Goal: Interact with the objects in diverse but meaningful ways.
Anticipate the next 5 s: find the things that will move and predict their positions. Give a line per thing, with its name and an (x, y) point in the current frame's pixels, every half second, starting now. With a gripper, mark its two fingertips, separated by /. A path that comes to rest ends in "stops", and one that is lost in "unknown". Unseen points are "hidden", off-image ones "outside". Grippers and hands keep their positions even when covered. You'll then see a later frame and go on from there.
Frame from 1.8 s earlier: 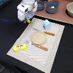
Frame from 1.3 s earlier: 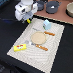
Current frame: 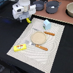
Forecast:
yellow toy banana: (29, 20) (28, 20) (28, 21) (28, 20) (28, 18) (28, 20) (29, 26) (28, 29) (28, 31) stops
gripper: (22, 20)/(29, 18) (22, 20)/(29, 18) (24, 20)/(27, 19) (25, 19)/(27, 19) (26, 15)/(28, 15) (26, 18)/(28, 17) (27, 25)/(29, 24) (26, 26)/(28, 26) (22, 26)/(31, 25) (20, 21)/(31, 20) (17, 25)/(28, 23)

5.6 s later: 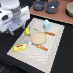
yellow butter box: (20, 48) (20, 48) (20, 48) (20, 48) (20, 48) (20, 48) (20, 48) hidden hidden hidden (23, 29)
gripper: (13, 32)/(23, 27) (11, 38)/(17, 30) (11, 41)/(14, 32) (16, 42)/(18, 34) (20, 47)/(22, 38) (20, 49)/(21, 40) (20, 50)/(18, 41) (19, 49)/(18, 42) (19, 48)/(18, 44) (20, 47)/(19, 43) (22, 36)/(20, 32)

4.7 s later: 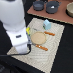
yellow butter box: hidden (23, 29) (29, 11) (37, 1) (38, 4) (39, 9) (38, 14) (37, 19) (37, 23) stops
gripper: (20, 44)/(19, 40) (23, 29)/(21, 25) (29, 10)/(26, 7) (38, 0)/outside (40, 3)/(36, 2) (40, 9)/(37, 8) (40, 14)/(36, 13) (39, 20)/(35, 18) (38, 22)/(35, 20) (43, 17)/(35, 14) (44, 9)/(35, 6)

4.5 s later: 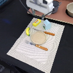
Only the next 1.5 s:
gripper: (43, 17)/(35, 14) (44, 9)/(35, 6) (39, 7)/(37, 2) (39, 8)/(37, 2)

